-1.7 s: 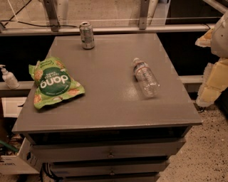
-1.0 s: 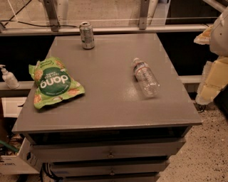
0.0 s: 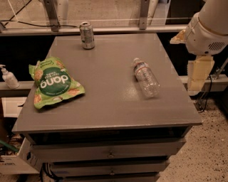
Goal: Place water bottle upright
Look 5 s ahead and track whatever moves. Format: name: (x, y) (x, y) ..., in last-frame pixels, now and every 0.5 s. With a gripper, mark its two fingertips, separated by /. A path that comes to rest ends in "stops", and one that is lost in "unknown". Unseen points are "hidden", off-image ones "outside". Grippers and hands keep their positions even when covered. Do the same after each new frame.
robot gripper: (170, 42)/(192, 94) (161, 39)/(191, 86) (152, 36)/(190, 79) (146, 34)/(189, 75) (143, 36)/(187, 74) (131, 37)/(179, 68) (124, 38)/(174, 60) (121, 41)/(172, 54) (125, 45)/(173, 54) (126, 53)/(173, 60) (125, 63)/(171, 67)

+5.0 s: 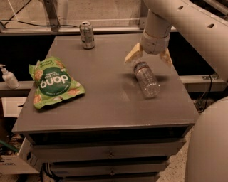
clear plastic water bottle: (146, 78) (146, 78) (146, 78) (141, 78) (139, 75) (137, 73) (134, 71) (131, 66) (131, 60) (133, 57) (134, 56)
robot gripper: (125, 63)/(171, 67) (127, 70)/(163, 71) (130, 77)/(155, 74) (129, 77)/(150, 74) (128, 75)/(147, 73) (126, 73)/(145, 71) (123, 71)/(141, 68) (119, 67)/(137, 63) (118, 61)/(133, 56) (120, 59)/(130, 52) (121, 58)/(129, 50)

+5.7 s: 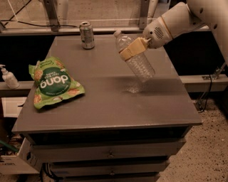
clear plastic water bottle: (135, 57) (133, 56) (129, 57) (128, 53) (129, 47) (130, 47) (131, 48) (132, 50) (133, 52) (133, 56) (133, 59)
robot gripper: (122, 58)/(128, 49) (121, 57)/(127, 48) (118, 56)/(123, 47) (118, 52)/(123, 42) (119, 46)/(123, 36) (121, 46)/(124, 36) (123, 48)/(126, 38) (125, 50)/(127, 40) (126, 53)/(128, 43) (126, 58)/(128, 47) (127, 60)/(129, 50)

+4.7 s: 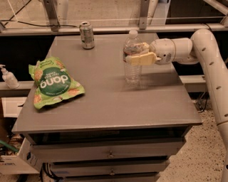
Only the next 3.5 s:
robot gripper: (126, 60)/(128, 49) (128, 61)/(129, 50) (129, 62)/(130, 51) (135, 67)/(130, 48) (142, 71)/(131, 45) (151, 73)/(135, 41) (165, 69)/(146, 37) (173, 65)/(156, 32)

